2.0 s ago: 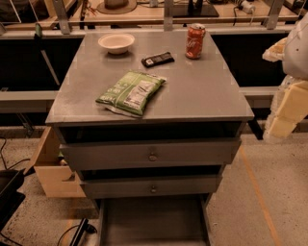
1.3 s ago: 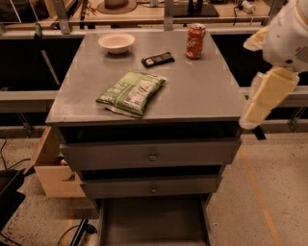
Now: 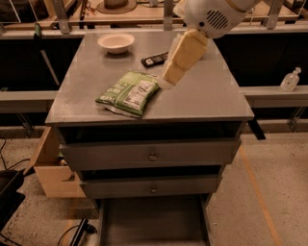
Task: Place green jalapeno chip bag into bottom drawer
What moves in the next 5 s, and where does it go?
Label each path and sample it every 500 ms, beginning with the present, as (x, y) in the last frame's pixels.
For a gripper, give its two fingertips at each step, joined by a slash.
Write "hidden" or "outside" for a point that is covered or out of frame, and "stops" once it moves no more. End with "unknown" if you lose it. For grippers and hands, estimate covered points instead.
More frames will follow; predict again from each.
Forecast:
green jalapeno chip bag: (131, 94) (131, 94) (131, 94) (130, 93) (128, 93) (127, 91) stops
robot gripper: (164, 86)/(175, 11) (143, 96)/(155, 31) (132, 106)/(143, 51) (127, 114)/(137, 66) (124, 115)/(135, 76) (126, 109)/(133, 85) (127, 103)/(131, 93) stops

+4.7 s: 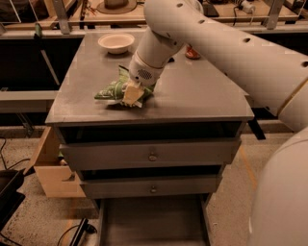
green jalapeno chip bag: (127, 88) (127, 88) (127, 88) (127, 88) (127, 88) (127, 89) (127, 89) (127, 89) (128, 88) (132, 82) (139, 75)
robot gripper: (127, 102)/(131, 93) (127, 102)/(131, 93) (127, 102)/(131, 93) (127, 102)/(131, 93) (127, 102)/(131, 93) (127, 103)/(131, 92) (125, 107)/(132, 88) (124, 106)/(130, 89) (125, 98)/(129, 89) (128, 86)/(131, 78) (135, 77)/(138, 68)

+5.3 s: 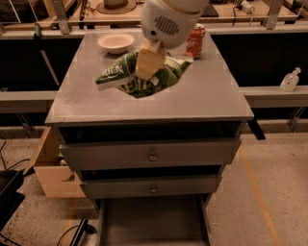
green jalapeno chip bag: (143, 74) (152, 84) (163, 98) (162, 111) (161, 123) (180, 156) (195, 187) (196, 200) (195, 205) (179, 212) (153, 223)
robot gripper: (141, 76)/(144, 67) (150, 89)/(153, 78) (161, 103)/(165, 93) (160, 117)/(164, 107) (159, 131)/(163, 121) (184, 162)/(187, 153) (200, 193)/(203, 185) (201, 206)/(203, 199) (200, 210)/(202, 203) (181, 217)/(184, 209) (153, 228)/(155, 221)

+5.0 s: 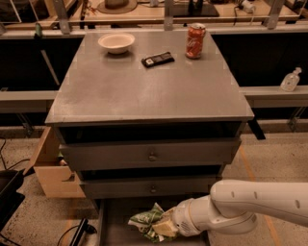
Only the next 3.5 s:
green jalapeno chip bag: (153, 223) (147, 224) (145, 228) (146, 234) (147, 239) (146, 240) (146, 239) (149, 238)
robot gripper: (153, 228)/(155, 221) (147, 226)/(150, 220) (145, 230)/(148, 224) (146, 236)/(149, 230) (147, 243)/(150, 237) (146, 243)/(149, 237) (146, 243)/(149, 237) (141, 244)/(151, 234)

